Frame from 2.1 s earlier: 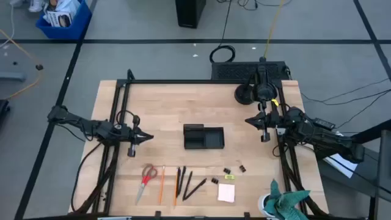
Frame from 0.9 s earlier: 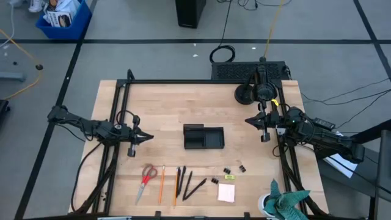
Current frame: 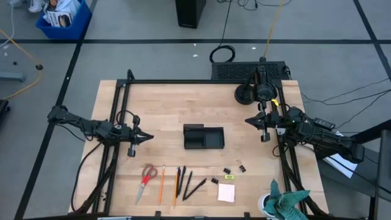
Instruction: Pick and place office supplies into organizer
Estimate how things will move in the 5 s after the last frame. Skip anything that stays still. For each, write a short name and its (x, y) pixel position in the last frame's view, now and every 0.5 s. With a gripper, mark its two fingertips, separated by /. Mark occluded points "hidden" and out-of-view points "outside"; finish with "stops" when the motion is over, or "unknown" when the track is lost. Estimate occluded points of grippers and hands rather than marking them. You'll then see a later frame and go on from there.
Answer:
robot's left gripper: (153, 137)/(153, 138) (153, 137)/(153, 138) (153, 137)/(153, 138) (153, 137)/(153, 138) (153, 137)/(153, 138) (153, 135)/(153, 136) (154, 128)/(154, 129) (152, 148)/(153, 148) (155, 185)/(155, 185) (166, 186)/(167, 186) (160, 180)/(166, 181)

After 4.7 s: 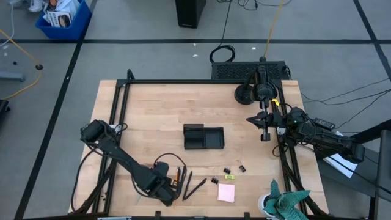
orange pencil: hidden (161, 185) (161, 185) (161, 185) (162, 185) (162, 185) (172, 166) (183, 157) (195, 144) (199, 126) (195, 123)
robot's left gripper: (163, 183)/(167, 184) (159, 177)/(165, 179) (160, 174)/(166, 176) (160, 175)/(166, 177) (162, 176)/(165, 177) (168, 174)/(168, 174) (176, 158)/(176, 158) (194, 153)/(194, 154) (204, 143)/(204, 143) (205, 118)/(205, 119) (199, 119)/(199, 120)

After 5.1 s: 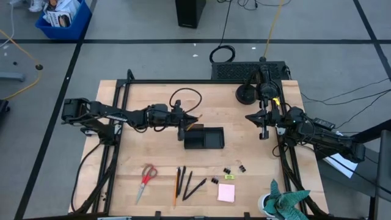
robot's left gripper: (198, 119)/(198, 120) (203, 123)/(203, 123) (201, 126)/(201, 127) (202, 124)/(202, 129) (184, 126)/(187, 133) (178, 159)/(182, 164) (178, 192)/(182, 196) (184, 205)/(187, 209) (176, 202)/(180, 207) (175, 201)/(178, 205) (169, 180)/(174, 183)

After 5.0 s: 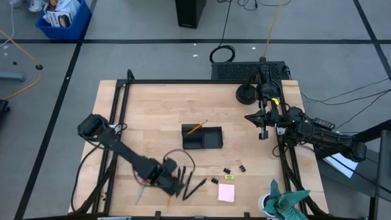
orange pencil: (172, 188) (171, 188) (171, 188) (171, 188) (170, 187) (169, 181) (179, 162) (189, 147) (198, 134) (201, 127) (197, 125)
robot's left gripper: (169, 180)/(174, 183) (170, 173)/(175, 176) (170, 175)/(175, 179) (164, 177)/(169, 181) (166, 179)/(170, 181) (170, 179)/(171, 180) (182, 161)/(182, 161) (204, 141)/(205, 142) (214, 121)/(214, 122) (204, 124)/(204, 125) (199, 124)/(199, 125)

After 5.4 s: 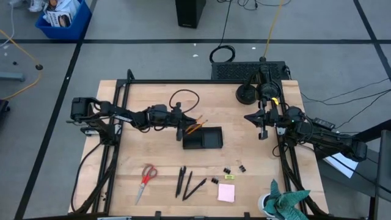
orange pencil: (194, 124) (196, 126) (198, 128) stops
robot's left gripper: (197, 121)/(197, 122) (199, 125)/(200, 126) (199, 123)/(200, 128) (198, 121)/(200, 128) (192, 156)/(194, 164) (189, 174)/(193, 180) (181, 173)/(185, 179) (184, 179)/(187, 185) (180, 181)/(184, 187) (176, 183)/(179, 189) (186, 181)/(189, 188)

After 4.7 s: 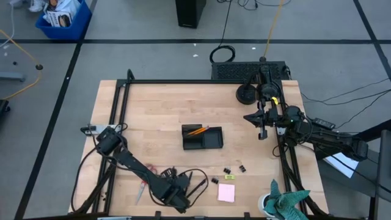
dark blue pen: (172, 182) (172, 181) (171, 181) (170, 181) (170, 181) (170, 181) (167, 179) stops
black pen: (174, 182) (174, 183) (174, 183) (173, 183) (173, 183) (173, 183) (169, 180) stops
black pen: (188, 186) (189, 186) (190, 187) (192, 187) (189, 186) (183, 185) hidden hidden hidden (200, 127) (195, 127)
robot's left gripper: (178, 184)/(182, 190) (188, 178)/(191, 184) (190, 175)/(193, 181) (194, 177)/(198, 183) (188, 177)/(191, 183) (182, 177)/(183, 183) (186, 181)/(187, 182) (197, 167)/(197, 168) (201, 143)/(201, 144) (208, 125)/(208, 126) (201, 126)/(201, 127)

